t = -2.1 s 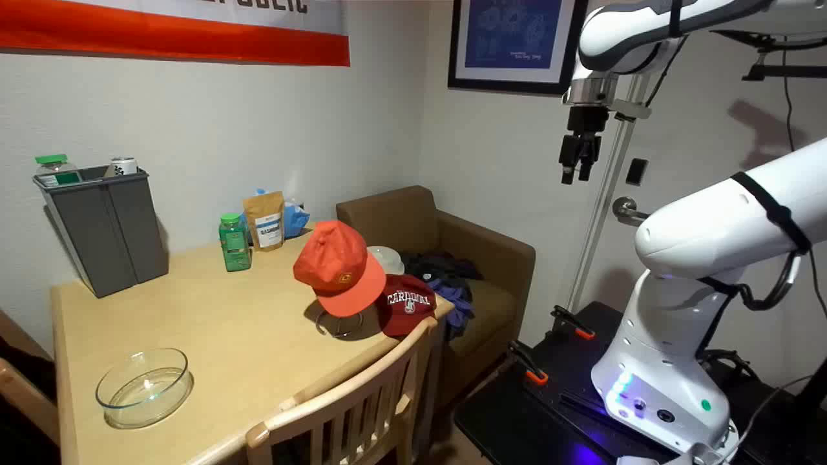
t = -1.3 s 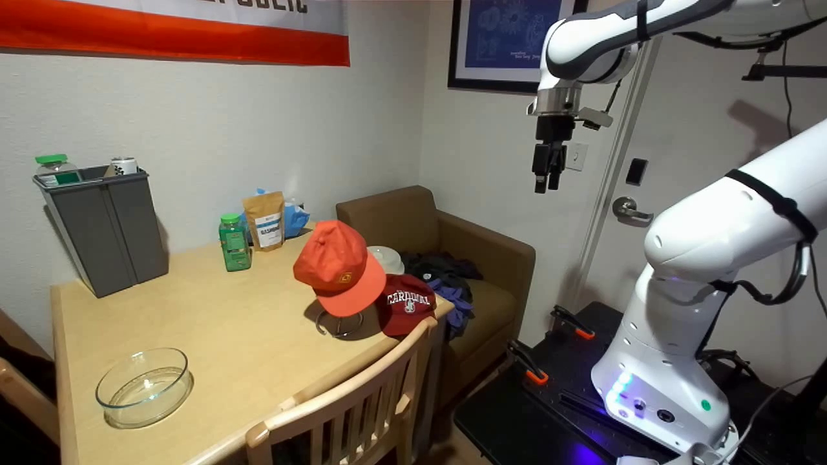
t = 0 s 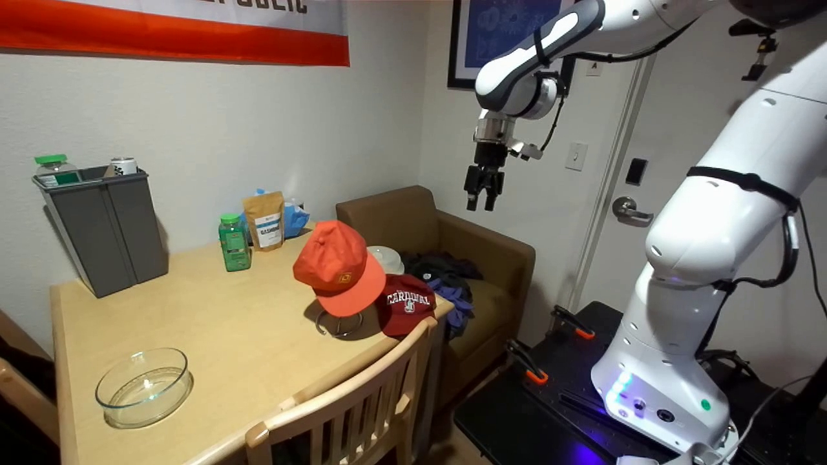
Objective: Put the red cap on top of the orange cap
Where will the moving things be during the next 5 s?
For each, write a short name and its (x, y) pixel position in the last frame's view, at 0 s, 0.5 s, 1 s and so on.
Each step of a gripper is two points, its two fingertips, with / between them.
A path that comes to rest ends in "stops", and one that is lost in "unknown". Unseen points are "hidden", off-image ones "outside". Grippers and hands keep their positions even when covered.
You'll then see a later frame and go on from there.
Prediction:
gripper: (488, 210)/(473, 210) (450, 227)/(435, 231) (450, 232)/(434, 237) (438, 260)/(423, 262) (433, 286)/(416, 286) (422, 282)/(403, 282) (418, 274)/(398, 275) (419, 271)/(400, 272) (425, 276)/(406, 277) (421, 283)/(410, 284) (408, 273)/(407, 273)

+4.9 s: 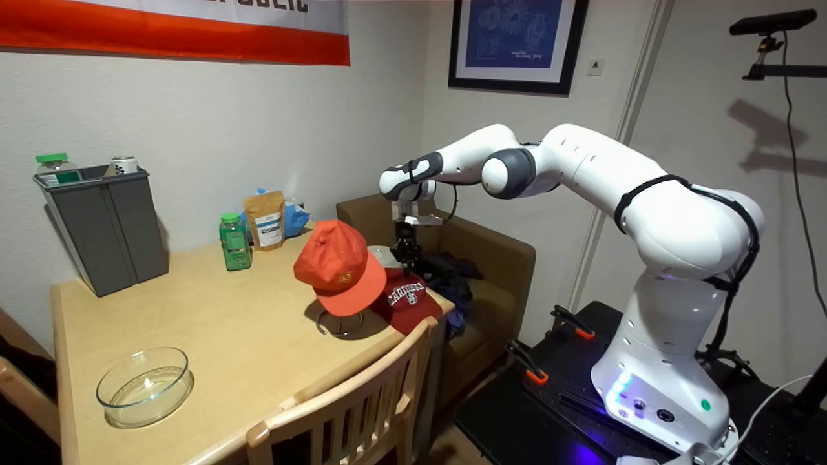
dark red Cardinal cap: (406, 301) (408, 296) (414, 288) (420, 278) (418, 268) (417, 259) (423, 252) (420, 243) (421, 245) (411, 242) (394, 237)
gripper: (410, 275)/(408, 275) (408, 267)/(408, 267) (421, 255)/(420, 255) (425, 244)/(424, 245) (418, 234)/(417, 234) (420, 225)/(419, 225) (426, 217)/(426, 217) (426, 206)/(425, 207) (426, 206)/(425, 207) (418, 208)/(418, 209) (398, 197)/(397, 197)

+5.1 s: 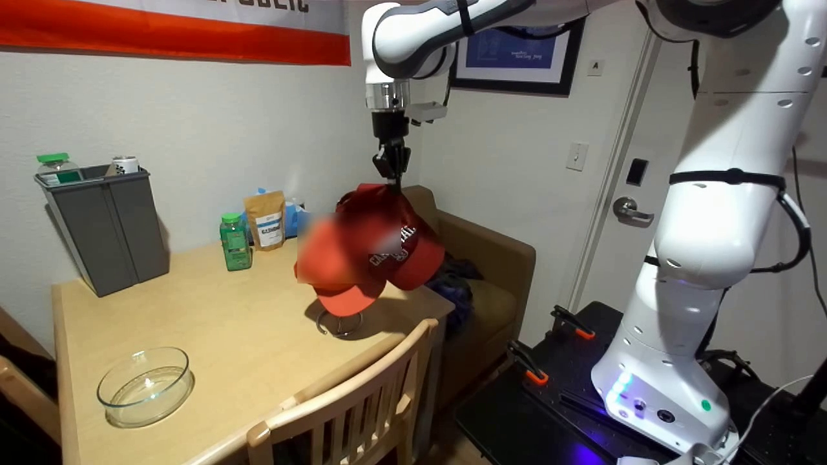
dark red Cardinal cap: (389, 235) (384, 228) (374, 227) (361, 225) (352, 222) (345, 223) (338, 228) (332, 234) (328, 242) (330, 249) (332, 254)
gripper: (395, 194)/(395, 194) (390, 186)/(390, 187) (379, 185)/(379, 186) (364, 180)/(363, 181) (353, 177)/(353, 178) (347, 179)/(346, 180) (342, 186)/(342, 186) (332, 191)/(332, 191) (333, 200)/(332, 200) (335, 206)/(335, 206) (340, 213)/(339, 213)

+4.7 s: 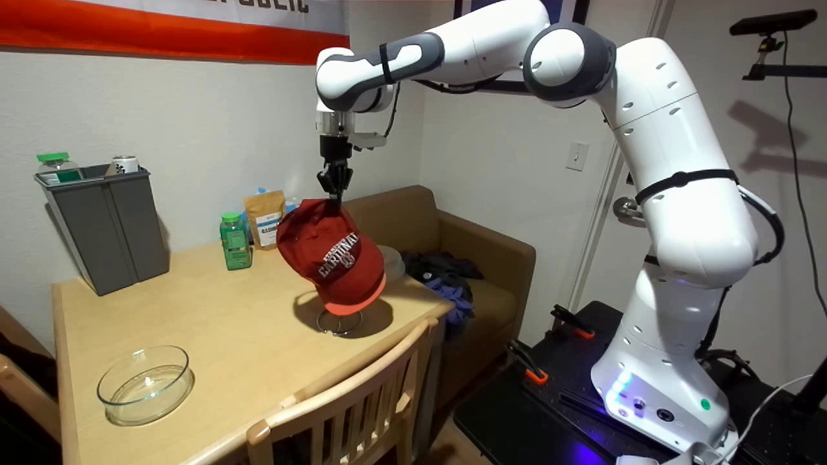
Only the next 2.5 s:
gripper: (336, 208)/(335, 208) (343, 218)/(343, 218) (351, 225)/(351, 225) (354, 227)/(353, 227) (358, 221)/(347, 225) (359, 209)/(340, 214)

